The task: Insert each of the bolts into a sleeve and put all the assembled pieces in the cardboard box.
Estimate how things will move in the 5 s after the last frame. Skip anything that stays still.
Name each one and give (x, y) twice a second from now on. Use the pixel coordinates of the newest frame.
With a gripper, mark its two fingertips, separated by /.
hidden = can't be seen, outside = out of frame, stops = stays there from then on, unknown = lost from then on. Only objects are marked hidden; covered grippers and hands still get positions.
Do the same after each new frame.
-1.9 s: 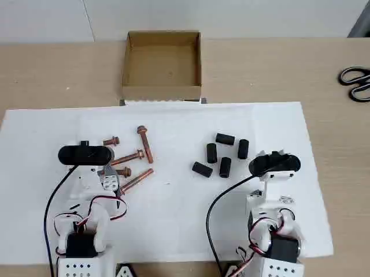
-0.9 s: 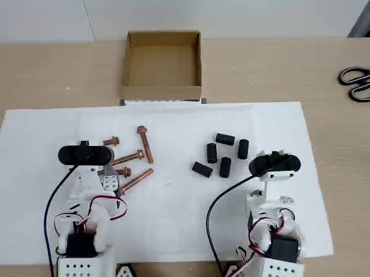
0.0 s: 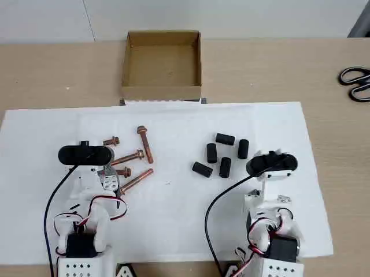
left gripper: (103, 148)/(109, 148) (103, 148)/(109, 148) (103, 148)/(109, 148) (103, 148)/(109, 148) (112, 154)/(119, 154) (105, 148)/(111, 149) (102, 136)/(108, 137) (109, 133)/(115, 134) (109, 133)/(115, 134) (109, 133)/(115, 134) (109, 136)/(116, 137)
right gripper: (256, 154)/(262, 152) (256, 150)/(262, 148) (269, 140)/(275, 138) (276, 141)/(282, 140) (276, 159)/(283, 159) (270, 141)/(279, 141) (243, 149)/(260, 148) (239, 144)/(258, 145) (237, 145)/(255, 146) (237, 148)/(253, 148) (238, 148)/(251, 149)

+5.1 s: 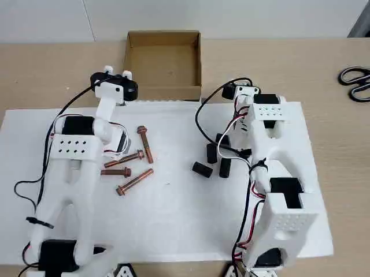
copper bolt: (146, 144) (146, 144) (146, 144) (146, 144) (146, 144) (146, 144) (146, 144) (146, 144) (146, 144) (147, 144) (141, 121)
black sleeve: (245, 149) (258, 148) (271, 147) (282, 149) (285, 166) (284, 171) (284, 171) (284, 171) (284, 171) (284, 171) hidden
left gripper: (109, 137)/(116, 138) (107, 137)/(119, 139) (106, 137)/(121, 140) (105, 137)/(124, 141) (109, 136)/(127, 140) (137, 141)/(156, 145) (134, 129)/(152, 133) (134, 134)/(152, 138) (135, 136)/(153, 140) (142, 138)/(151, 140) (136, 116)/(145, 117)
right gripper: (239, 148)/(251, 149) (252, 147)/(264, 148) (265, 146)/(278, 147) (276, 148)/(289, 150) (279, 164)/(292, 167) (277, 170)/(291, 172) (277, 170)/(291, 172) (277, 170)/(291, 172) (277, 170)/(291, 172) (277, 170)/(291, 172) (282, 162)/(296, 164)

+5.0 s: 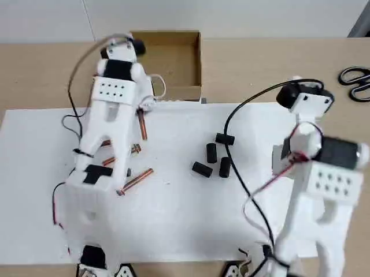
copper bolt: (141, 121) (126, 104) (132, 118) (138, 131) (149, 140) (161, 148) (168, 153) (176, 162) (186, 177) (188, 183) (190, 185)
black sleeve: hidden (288, 156) (260, 161) (233, 165) (210, 173) (188, 181) (188, 181) (187, 181) (188, 181) (187, 180) (189, 183)
left gripper: (136, 116)/(145, 117) (120, 95)/(129, 95) (123, 108)/(134, 107) (127, 121)/(138, 118) (136, 131)/(150, 128) (147, 140)/(164, 137) (153, 144)/(171, 141) (164, 151)/(180, 150) (175, 166)/(191, 170) (172, 170)/(191, 185) (169, 162)/(185, 171)
right gripper: (282, 162)/(296, 164) (281, 159)/(296, 160) (253, 164)/(268, 162) (226, 169)/(239, 164) (202, 177)/(216, 170) (180, 186)/(194, 178) stops

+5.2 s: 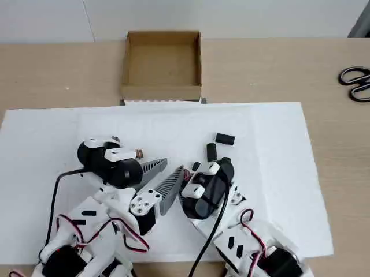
copper bolt: (191, 186) (202, 179) (217, 164) (204, 120) (187, 77) (181, 62) (179, 70) stops
black sleeve: (190, 184) (200, 175) (214, 160) (202, 115) (185, 71) (179, 56) (177, 65) (177, 68) stops
left gripper: (167, 159)/(183, 166) (123, 137)/(130, 136) (103, 147)/(110, 147) (113, 157)/(120, 158) stops
right gripper: (182, 188)/(196, 179) (193, 179)/(207, 171) (208, 164)/(221, 158) (197, 119)/(209, 114) (180, 75)/(191, 71) (174, 60)/(185, 56) (173, 66)/(189, 60) (182, 86)/(199, 81) (200, 120)/(217, 117) (199, 137)/(217, 133) (194, 144)/(214, 139)

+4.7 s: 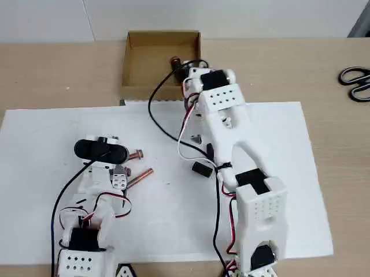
left gripper: (114, 157)/(121, 158) (114, 157)/(121, 158) (114, 157)/(121, 158) (114, 157)/(121, 158) (114, 157)/(121, 158) (115, 157)/(121, 158) (117, 158)/(123, 159) (112, 151)/(118, 152) (114, 145)/(122, 152) (118, 147)/(125, 159) (123, 149)/(129, 162)
right gripper: (197, 142)/(215, 137) (193, 145)/(213, 140) (197, 154)/(216, 149) (199, 153)/(216, 149) (202, 153)/(217, 150) (205, 149)/(218, 146) (212, 130)/(225, 128) (240, 155)/(253, 154) (260, 171)/(274, 172) (265, 173)/(278, 175) (265, 173)/(279, 175)

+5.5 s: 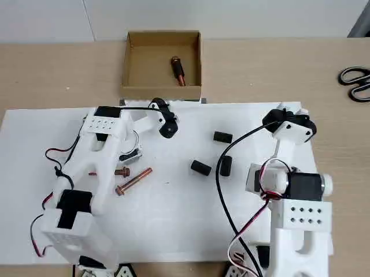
copper bolt: (124, 158) hidden hidden (131, 121) (132, 126) (137, 136) (152, 150) (164, 157) (164, 160) (169, 169) (175, 179)
black sleeve: hidden hidden hidden (262, 165) (241, 163) (212, 166) (186, 176) (181, 179) (178, 181) stops
left gripper: (128, 150)/(133, 162) (128, 143)/(133, 153) (129, 135)/(134, 143) (131, 112)/(139, 117) (124, 114)/(135, 113) (123, 124)/(136, 119) (136, 140)/(152, 136) (148, 145)/(165, 143) (150, 148)/(167, 146) (154, 157)/(171, 157) (157, 167)/(176, 170)
right gripper: (265, 173)/(279, 175) (266, 168)/(280, 171) (266, 165)/(280, 167) (254, 167)/(270, 169) (230, 164)/(248, 164) (201, 168)/(219, 165) (177, 179)/(193, 172) (174, 183)/(188, 174) (171, 185)/(185, 175) (170, 187)/(184, 177) (173, 188)/(186, 178)

